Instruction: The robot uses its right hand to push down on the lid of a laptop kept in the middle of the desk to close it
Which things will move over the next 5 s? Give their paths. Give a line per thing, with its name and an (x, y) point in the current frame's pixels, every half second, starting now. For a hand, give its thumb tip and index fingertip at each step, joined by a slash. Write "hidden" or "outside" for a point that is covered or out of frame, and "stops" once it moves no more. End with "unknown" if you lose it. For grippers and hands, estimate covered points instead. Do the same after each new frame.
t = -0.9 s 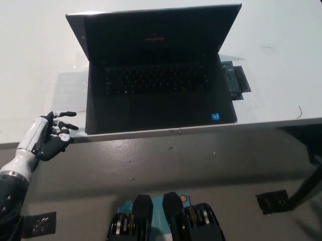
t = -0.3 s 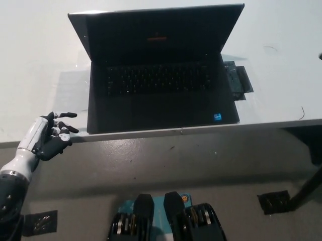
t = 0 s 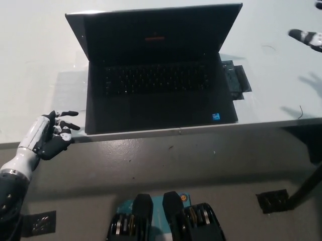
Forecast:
gray Dell laptop: (157, 68) (157, 68) (157, 68) (155, 67) (155, 68) (158, 77) (159, 83) (157, 91) stops
left robot hand: (62, 123)/(78, 113) (62, 125)/(77, 116) (64, 125)/(80, 118) (70, 121)/(86, 115) (72, 117)/(89, 112) (70, 117)/(87, 111) (70, 114)/(87, 108) (69, 110)/(86, 104) (69, 104)/(86, 98) (69, 99)/(87, 94) (67, 99)/(85, 94)
right robot hand: (289, 33)/(316, 0) outside outside outside (170, 27)/(187, 0) (167, 51)/(184, 0) (171, 54)/(194, 0) (172, 65)/(195, 12) (178, 106)/(200, 66) (179, 115)/(202, 78) (192, 112)/(218, 76)

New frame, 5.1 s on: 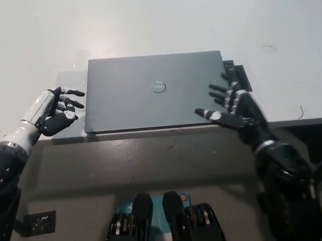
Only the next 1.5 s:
left robot hand: (67, 99)/(84, 94) (62, 102)/(78, 95) (66, 104)/(83, 98) (67, 106)/(84, 100)
right robot hand: (196, 111)/(222, 75) (274, 126)/(310, 82) (299, 162)/(321, 141) (301, 165)/(321, 146)

